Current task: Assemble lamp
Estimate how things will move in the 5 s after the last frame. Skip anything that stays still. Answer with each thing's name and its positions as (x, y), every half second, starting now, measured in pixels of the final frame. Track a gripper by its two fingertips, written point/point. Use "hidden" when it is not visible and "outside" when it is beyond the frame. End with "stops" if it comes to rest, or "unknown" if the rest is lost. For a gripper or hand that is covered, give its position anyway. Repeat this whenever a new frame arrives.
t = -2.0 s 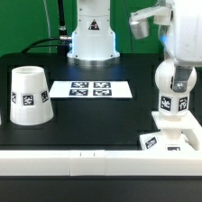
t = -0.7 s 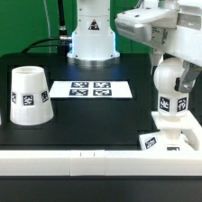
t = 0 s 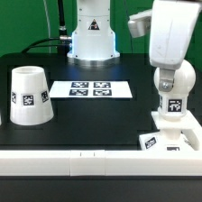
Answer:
gripper: (166, 87)/(170, 77) (161, 86)/(178, 78) (157, 84)/(187, 79) (155, 83)/(193, 81) (156, 82)/(195, 83) (161, 80)/(194, 85) (170, 79)/(193, 87) (161, 76)/(199, 84) (155, 80)/(200, 81) (150, 84)/(196, 77) (152, 86)/(190, 75)

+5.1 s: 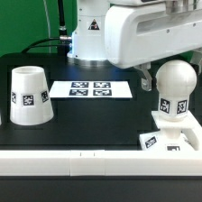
gripper: (153, 87)/(189, 75) (167, 89)/(184, 76) (179, 89)/(176, 76) (187, 90)/(170, 76) (186, 90)/(164, 77) (180, 89)/(164, 78) (170, 89)/(173, 79) (163, 88)/(180, 80) (158, 86)/(185, 81) (154, 85)/(192, 83) (154, 83)/(193, 85)

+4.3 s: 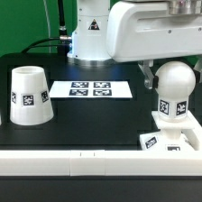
gripper: (155, 86)/(191, 82) (153, 84)/(193, 84) (155, 82)/(194, 85) (158, 81)/(191, 87) (170, 79)/(190, 89) (176, 78)/(189, 89) (169, 77)/(196, 89) (159, 79)/(200, 85) (151, 82)/(199, 80) (150, 85)/(195, 77) (156, 87)/(184, 76)

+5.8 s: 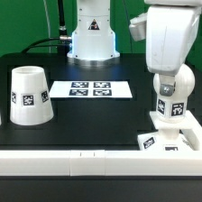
white lamp bulb: (173, 91) (173, 90) (172, 90) (172, 88) (168, 87) (164, 85) (162, 85) stops
white lamp base: (169, 140) (168, 139) (167, 139) (166, 136) (162, 135) (158, 134) (156, 134) stops
gripper: (168, 91)/(175, 76) (166, 91)/(172, 78) (158, 90)/(177, 78) (155, 87)/(185, 78) (150, 85)/(188, 77) (146, 80)/(187, 72) (122, 70)/(158, 62) (116, 72)/(153, 64) (83, 64)/(116, 55) (61, 63)/(95, 54) (45, 60)/(77, 51)

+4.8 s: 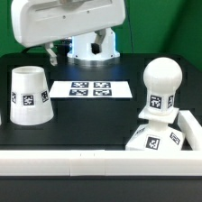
white lamp shade: (31, 96) (31, 96) (31, 96) (31, 96) (35, 95) (43, 93) (67, 76) (92, 59) (116, 43) (140, 29) (163, 30)
gripper: (57, 63)/(90, 53) (27, 62)/(59, 52) (26, 74)/(57, 63) (35, 77)/(56, 69) (44, 74)/(46, 73) (52, 71)/(53, 70) (105, 40)/(107, 40) (136, 25)/(138, 25) (134, 12)/(137, 12) outside outside

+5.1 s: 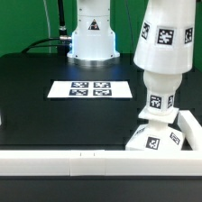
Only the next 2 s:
white lamp base: (156, 134) (156, 134) (154, 133) (152, 132) (152, 132)
white lamp shade: (167, 35) (163, 61) (158, 75) (156, 90) (156, 90)
gripper: (188, 4)/(191, 3) (183, 33)/(186, 32) (177, 48)/(179, 47) (172, 52)/(176, 51) (153, 49)/(191, 40)

